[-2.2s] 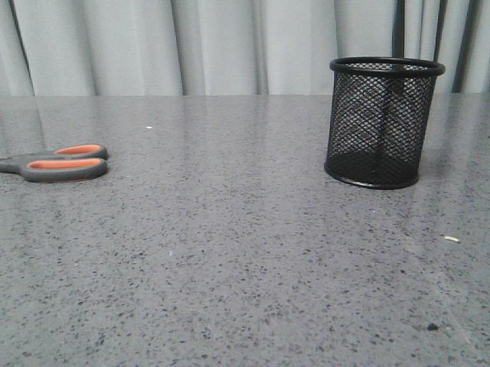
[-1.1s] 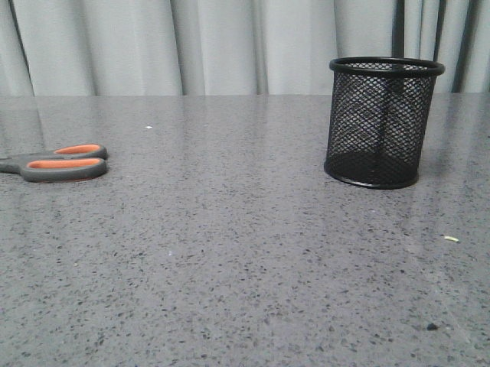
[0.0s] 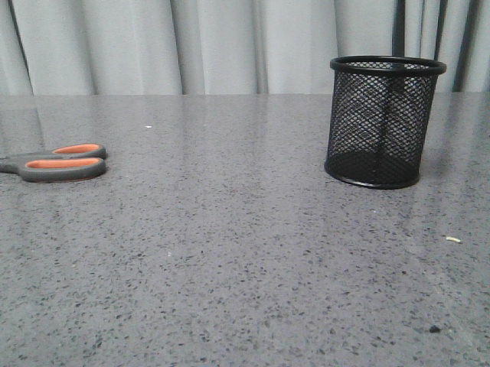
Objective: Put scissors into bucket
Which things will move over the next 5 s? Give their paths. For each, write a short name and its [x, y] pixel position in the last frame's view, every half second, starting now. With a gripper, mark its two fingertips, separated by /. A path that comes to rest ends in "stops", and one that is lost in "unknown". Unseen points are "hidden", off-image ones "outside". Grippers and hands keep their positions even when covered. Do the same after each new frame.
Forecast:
grey and orange scissors: [42, 164] [42, 164] [42, 164] [42, 164] [42, 164] [42, 164] [42, 164] [42, 164] [40, 166] [39, 167] [47, 104]
robot's left gripper: outside outside outside outside outside outside outside outside [5, 155]/outside outside outside

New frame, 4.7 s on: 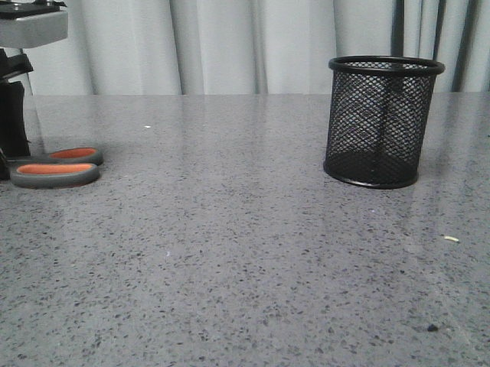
grey and orange scissors: [38, 168] [52, 61] hidden hidden hidden hidden hidden hidden hidden [416, 61] [420, 65]
robot's left gripper: outside [6, 76]/outside outside outside outside stops

